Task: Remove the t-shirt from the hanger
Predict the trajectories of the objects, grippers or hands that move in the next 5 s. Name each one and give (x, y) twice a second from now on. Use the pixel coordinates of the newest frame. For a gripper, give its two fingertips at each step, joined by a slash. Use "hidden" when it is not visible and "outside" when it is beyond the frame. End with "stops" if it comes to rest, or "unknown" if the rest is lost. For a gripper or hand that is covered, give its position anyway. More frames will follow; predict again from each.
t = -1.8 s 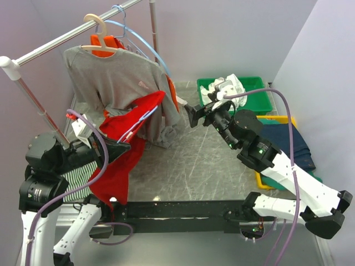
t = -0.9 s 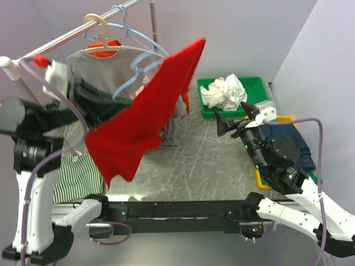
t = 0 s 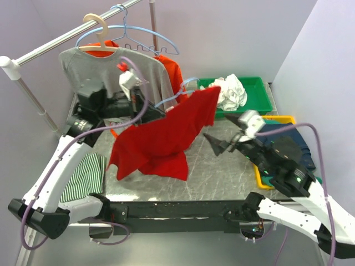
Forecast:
red t-shirt: (164, 136) (164, 148) (162, 150) (157, 156) (160, 153) (169, 143) (173, 139) (168, 142) (167, 144) (170, 153) (173, 159)
light blue wire hanger: (177, 105) (179, 118) (179, 123) (179, 125) (183, 124) (190, 119) (193, 117) (190, 120) (193, 117) (179, 110) (176, 105)
robot's left gripper: (165, 115)/(165, 115) (167, 128)/(167, 128) (167, 134)/(167, 134) (167, 133)/(167, 133) (159, 115)/(168, 126) (128, 108)/(144, 117) (135, 116)/(141, 119) (125, 112)/(125, 112) (129, 113)/(129, 113) (146, 119)/(152, 121) (131, 121)/(150, 128)
robot's right gripper: (202, 132)/(220, 113) (192, 129)/(207, 111) (182, 121)/(194, 105) (181, 116)/(181, 116) (186, 118)/(186, 118) (205, 110)/(205, 110) (207, 111)/(207, 111) (206, 120)/(206, 120) (215, 120)/(215, 120) (196, 108)/(196, 108) (197, 105)/(197, 105)

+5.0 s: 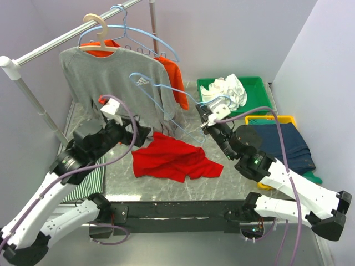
light blue wire hanger: (176, 104) (165, 133) (168, 152) (168, 151) (168, 150) (148, 134) (89, 108) (60, 100) (56, 88) (43, 92) (59, 87)
robot's left gripper: (131, 121)/(150, 128) (116, 110)/(134, 126) (139, 124)/(153, 139) (145, 135)/(156, 152) (153, 146)/(153, 146) (138, 138)/(138, 138) (76, 128)/(76, 128) (58, 119)/(58, 119) (62, 104)/(62, 104) (49, 107)/(49, 107) (70, 103)/(70, 103)
robot's right gripper: (197, 105)/(197, 105) (178, 127)/(178, 127) (178, 141)/(178, 141) (181, 139)/(181, 139) (182, 138)/(182, 138) (182, 131)/(199, 111) (184, 124)/(204, 107) (176, 128)/(193, 110) (166, 131)/(182, 112) (162, 132)/(177, 112) (163, 132)/(178, 112)

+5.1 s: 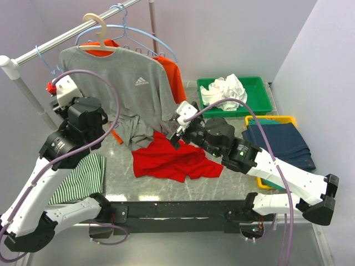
red t-shirt: (173, 160) (173, 160) (173, 160) (175, 163) (184, 157) (226, 121) (248, 86) (250, 75) (253, 75) (248, 89) (245, 90)
robot's left gripper: (66, 106)/(75, 101) (55, 116)/(80, 104) (77, 106)/(101, 103) (115, 98)/(136, 102) (126, 102)/(147, 105) (126, 104)/(146, 107) (126, 105)/(147, 108) (127, 104)/(147, 107) (130, 105)/(151, 107) (129, 104)/(150, 106) (127, 104)/(148, 105)
robot's right gripper: (163, 132)/(178, 112) (161, 136)/(177, 121) (162, 152)/(176, 142) (167, 165)/(180, 157) (182, 163)/(184, 162) (226, 111)/(228, 112) (255, 72)/(257, 73) (255, 61)/(258, 62) (255, 69)/(257, 70) (248, 85)/(250, 86) (241, 84)/(246, 88)

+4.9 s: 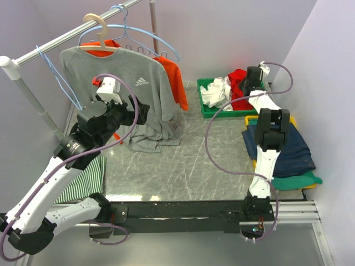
light blue wire hanger: (64, 88) (64, 86) (64, 87) (65, 89) (64, 87) (60, 84) (57, 82) (58, 83) (60, 84) (60, 86) (62, 90)
gray t-shirt: (124, 95) (124, 95) (124, 95) (124, 95) (123, 99) (130, 110) (130, 112) (126, 104) (123, 101) (129, 117) (143, 135)
beige wooden hanger: (103, 48) (103, 48) (103, 48) (103, 48) (100, 48) (100, 49) (101, 50) (99, 49) (96, 51) (115, 71) (150, 104)
robot's left gripper: (127, 104)/(148, 106) (123, 90)/(146, 90) (120, 66)/(144, 63) (110, 56)/(132, 48) (120, 60)/(136, 54) (105, 75)/(124, 69) (114, 86)/(117, 85) (111, 82)/(112, 82) (103, 96)/(103, 95) (116, 118)/(116, 118) (128, 147)/(128, 148)
robot's right gripper: (242, 85)/(244, 86) (242, 84)/(252, 93) (227, 84)/(242, 93) (211, 87)/(228, 92) (211, 93)/(228, 97) (210, 96)/(226, 100) (212, 96)/(228, 100) (211, 98)/(228, 102) (210, 100)/(226, 103) (207, 103)/(224, 104) (216, 102)/(236, 102)

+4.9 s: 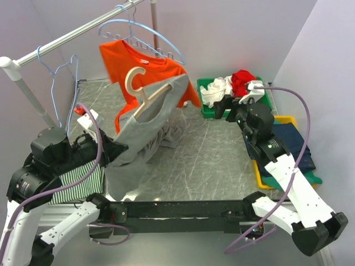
gray t-shirt: (142, 134) (147, 126) (154, 105) (162, 126) (169, 147) (168, 154) (168, 155) (168, 155) (168, 153) (172, 145) (174, 143)
beige wooden hanger: (149, 102) (155, 93) (159, 61) (171, 87) (182, 113) (184, 120) (184, 122) (184, 123) (186, 127) (190, 128) (192, 128)
robot's left gripper: (128, 145)/(128, 145) (128, 144)/(129, 144) (135, 106)/(136, 107) (151, 127)/(151, 127) (152, 141)/(153, 142) (153, 149)/(153, 150) (153, 150)/(153, 151) (152, 150)/(153, 151) (148, 142)/(152, 146) (133, 123)/(150, 133) (121, 114)/(141, 121)
robot's right gripper: (215, 102)/(234, 102) (225, 100)/(247, 99) (234, 100)/(258, 98) (219, 117)/(239, 104) (188, 129)/(200, 110) (188, 120)/(201, 99) (185, 131)/(191, 113) (182, 125)/(186, 115) (190, 128)/(190, 128) (204, 127)/(204, 127) (206, 131)/(206, 131)

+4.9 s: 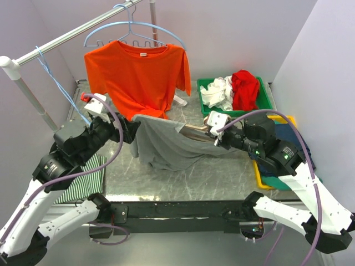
gray t-shirt: (174, 144) (176, 140) (168, 136) (165, 138) (170, 143) (173, 149) (177, 155) (181, 161) stops
beige wooden hanger: (191, 129) (194, 127) (191, 128) (190, 131) (189, 127) (187, 117) (184, 107) (182, 97) (170, 122) (175, 150) (174, 157)
robot's left gripper: (120, 114)/(140, 121) (136, 118)/(146, 123) (122, 113)/(122, 113) (99, 100)/(99, 100) (88, 89)/(88, 89) (85, 84)/(85, 84) (122, 99)/(122, 99) (131, 109)/(147, 118) (116, 109)/(135, 123) (143, 125)/(153, 143) (158, 145)/(161, 163)
robot's right gripper: (206, 131)/(206, 131) (210, 129)/(210, 128) (206, 130)/(206, 130) (205, 137)/(205, 137) (200, 143)/(200, 143) (207, 140)/(207, 140) (205, 130)/(205, 130) (198, 110)/(198, 110) (185, 126)/(186, 126) (183, 149)/(183, 149) (188, 157)/(188, 156)

